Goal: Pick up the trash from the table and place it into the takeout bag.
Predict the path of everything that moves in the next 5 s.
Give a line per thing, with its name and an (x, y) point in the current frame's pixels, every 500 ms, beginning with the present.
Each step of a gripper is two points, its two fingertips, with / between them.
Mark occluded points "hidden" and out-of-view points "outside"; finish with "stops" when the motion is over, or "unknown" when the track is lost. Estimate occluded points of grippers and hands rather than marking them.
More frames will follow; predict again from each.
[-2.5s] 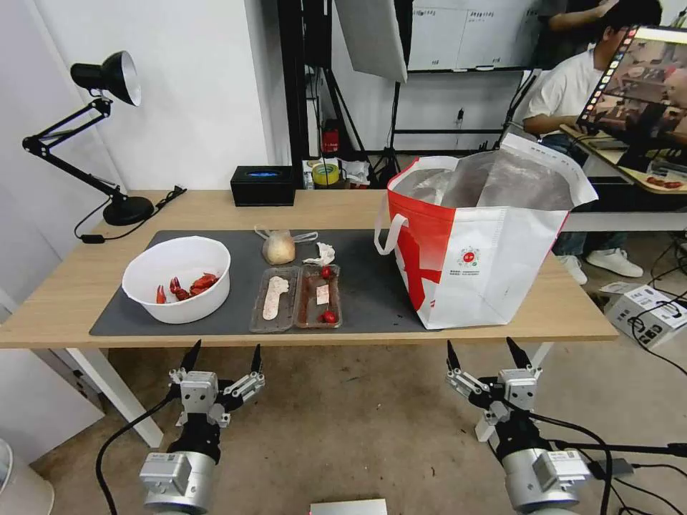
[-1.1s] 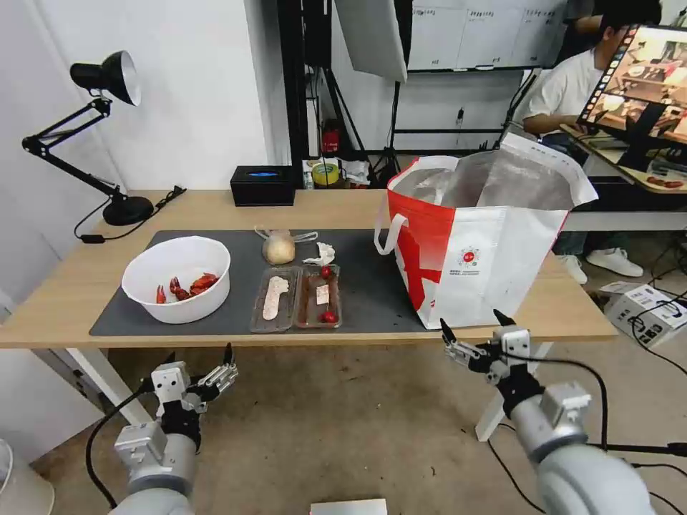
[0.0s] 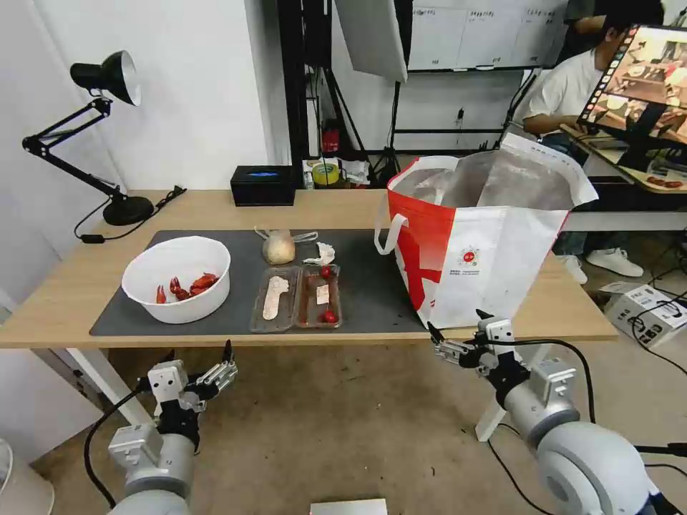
robot's left gripper: (174, 353)/(229, 341) (205, 346)/(246, 323) (257, 337)/(273, 299) (284, 336)/(300, 299) (296, 334)/(314, 300) (295, 334)/(314, 301) (290, 333)/(309, 300) (287, 334)/(306, 301) (284, 334)/(302, 301) (278, 326)/(294, 292) (278, 306)/(290, 272)
robot's right gripper: (479, 314)/(430, 325) (477, 318)/(428, 330) (474, 325)/(425, 337) (474, 328)/(425, 339) (477, 331)/(428, 341) (477, 331)/(429, 341) (476, 333)/(428, 343) (476, 333)/(427, 343) (472, 336)/(424, 346) (468, 340)/(421, 350) (470, 342)/(422, 351)

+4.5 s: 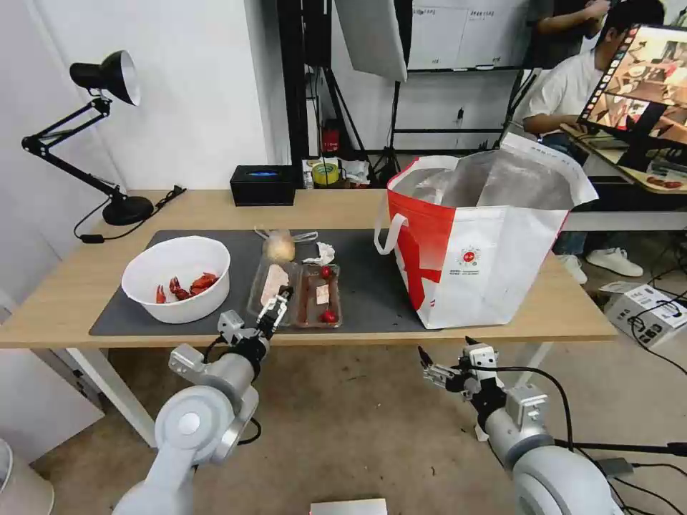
clear plastic clamshell container: (295, 293) (308, 292) (317, 293) stops
robot's left gripper: (278, 326)/(294, 292) (278, 306)/(290, 272) (297, 293)/(313, 260) (311, 292)/(331, 262) (304, 277)/(338, 268) (312, 261)/(337, 284) (317, 293)/(322, 300) (318, 302)/(318, 302) (314, 306)/(314, 307) stops
robot's right gripper: (468, 340)/(421, 350) (470, 342)/(422, 351) (477, 342)/(428, 351) (480, 346)/(431, 354) (473, 343)/(425, 351) (456, 332)/(411, 337) (427, 312)/(389, 311) (410, 289)/(377, 283) (388, 277)/(358, 266) (368, 291)/(335, 281) (356, 289)/(322, 279)

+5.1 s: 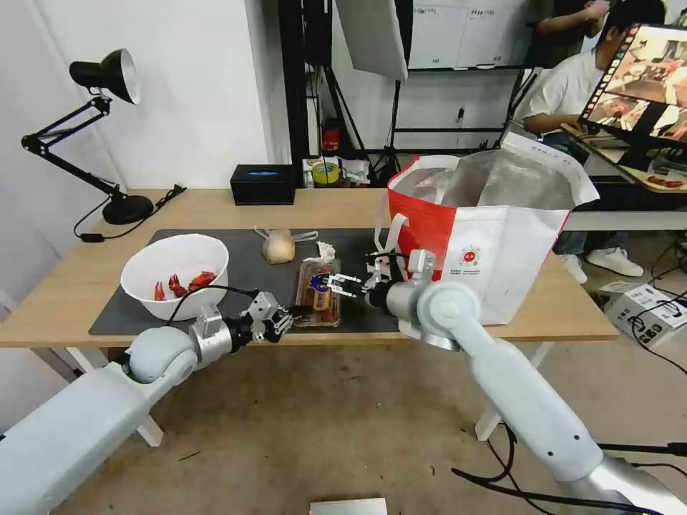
clear plastic clamshell container: (318, 294) (318, 294) (318, 294) (318, 294) (318, 294) (315, 295) (314, 295) (317, 296) (324, 288) (333, 237) (377, 163)
robot's left gripper: (311, 308)/(311, 308) (311, 307)/(311, 307) (312, 307)/(312, 307) (311, 305)/(311, 305) (311, 306)/(311, 306) (313, 305)/(313, 305) (313, 306)/(313, 306) (309, 303)/(309, 303) (276, 309)/(276, 309) (260, 316)/(273, 328) (233, 322)/(267, 349)
robot's right gripper: (355, 290)/(321, 280) (348, 296)/(312, 286) (340, 297)/(304, 288) (337, 298)/(300, 289) (334, 296)/(297, 287) (331, 300)/(297, 290) (325, 302)/(308, 297) (319, 301)/(319, 301) (323, 288)/(323, 288) (330, 260)/(330, 260) (372, 144)/(372, 144)

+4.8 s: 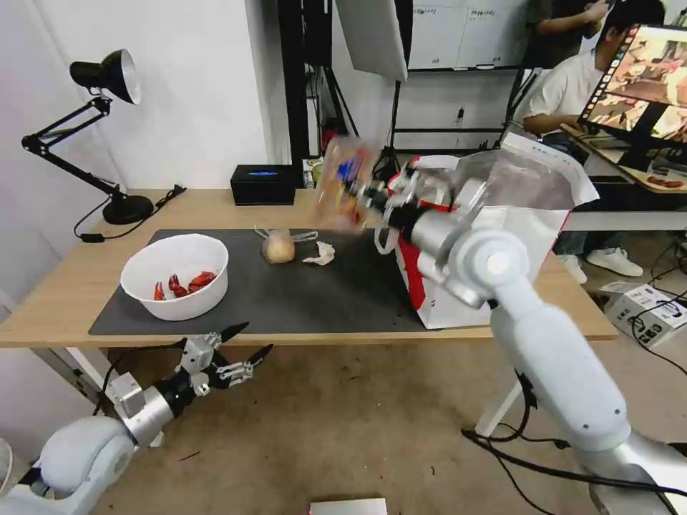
clear plastic clamshell container: (343, 185) (427, 131) (459, 142) (458, 164) hidden hidden hidden hidden hidden hidden hidden
robot's left gripper: (247, 325)/(272, 347) (229, 318)/(265, 344) (233, 317)/(269, 343) (241, 312)/(277, 339) (243, 313)/(278, 340) (245, 308)/(280, 335) (236, 302)/(273, 327) (188, 307)/(232, 323) (156, 331)/(204, 341) (156, 342)/(203, 350) (163, 338)/(209, 347)
robot's right gripper: (342, 192)/(342, 192) (420, 126)/(420, 126) (465, 143)/(465, 143) (464, 165)/(461, 163) (478, 176)/(456, 160) (492, 166)/(452, 148) (461, 168)/(413, 176) (456, 233)/(407, 258) (479, 298)/(431, 310) (472, 320)/(427, 326) (465, 334)/(421, 338)

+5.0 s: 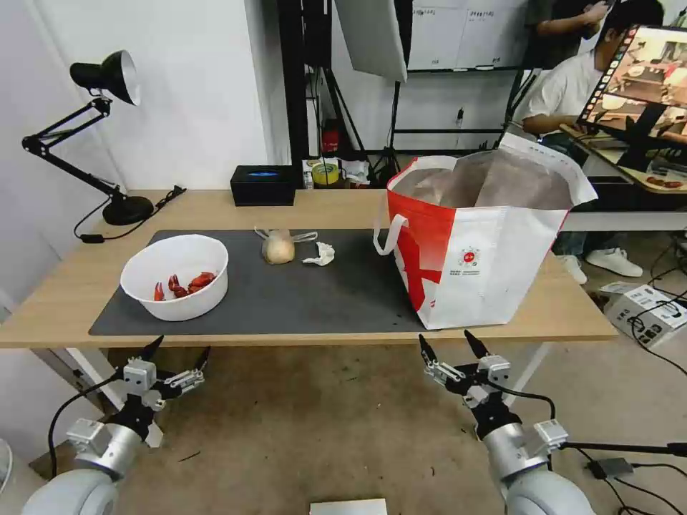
robot's right gripper: (465, 334)/(421, 338) (463, 338)/(419, 342) (444, 328)/(401, 338) (395, 309)/(353, 328) (358, 279)/(317, 295) (352, 255)/(310, 263) (348, 246)/(308, 251) (347, 250)/(309, 253) stops

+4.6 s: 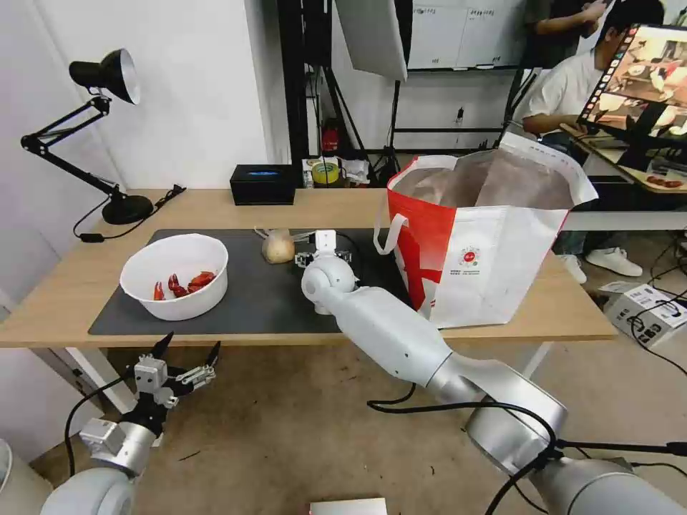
crumpled white tissue: hidden hidden hidden hidden hidden hidden hidden (352, 224) (396, 187) (439, 150) (466, 130)
robot's left gripper: (172, 335)/(218, 343) (174, 334)/(220, 343) (177, 335)/(223, 344) (183, 335)/(228, 344) (186, 333)/(231, 342) (187, 334)/(232, 343) (186, 336)/(230, 344) (182, 337)/(227, 345) (179, 342)/(225, 349) stops
robot's right gripper: (341, 253)/(304, 254) (345, 253)/(308, 255) (340, 255)/(311, 257) (330, 259)/(320, 260) (327, 258)/(327, 258) (339, 241)/(339, 241) (351, 238)/(351, 238) (337, 243)/(337, 243) (337, 191)/(337, 191) (396, 138)/(396, 138) (452, 134)/(445, 134)

